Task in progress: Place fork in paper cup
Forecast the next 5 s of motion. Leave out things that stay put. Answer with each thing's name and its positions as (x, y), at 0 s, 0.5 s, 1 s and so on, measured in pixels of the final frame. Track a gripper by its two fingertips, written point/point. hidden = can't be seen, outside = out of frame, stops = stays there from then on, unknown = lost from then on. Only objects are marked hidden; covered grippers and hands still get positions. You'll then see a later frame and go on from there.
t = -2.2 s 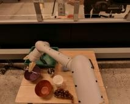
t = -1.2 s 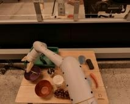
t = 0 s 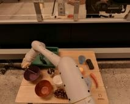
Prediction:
metal fork: (31, 71) (30, 69) (28, 65) (28, 63) (28, 62) (29, 63) (32, 67) (41, 70) (52, 73) (58, 76) (62, 78)
robot's right gripper: (23, 67)/(22, 66) (22, 65)/(22, 65) (20, 63)/(20, 62) (20, 61)/(19, 61) (20, 59)/(19, 58) (19, 58)/(19, 58) (25, 61)/(25, 60) (35, 65)/(34, 64) (48, 65)/(47, 64) (54, 70)/(54, 69) (59, 71)/(59, 70)

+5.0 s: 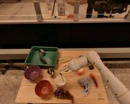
metal fork: (62, 78) (60, 77) (56, 78) (54, 81) (59, 81) (59, 80) (54, 80) (50, 81) stops
white paper cup: (60, 81) (61, 80) (59, 80) (57, 82) (59, 81) (61, 79) (60, 77) (59, 78) (60, 79) stops
robot's right gripper: (59, 71)/(59, 70) (59, 69)/(58, 68) (53, 70)/(53, 69) (50, 75)/(50, 74) (54, 76)/(54, 74) (58, 79)/(54, 67) (59, 80)/(54, 65) (60, 80)/(58, 65) (58, 75)/(57, 69) (57, 72)/(57, 71) (57, 72)/(56, 71)

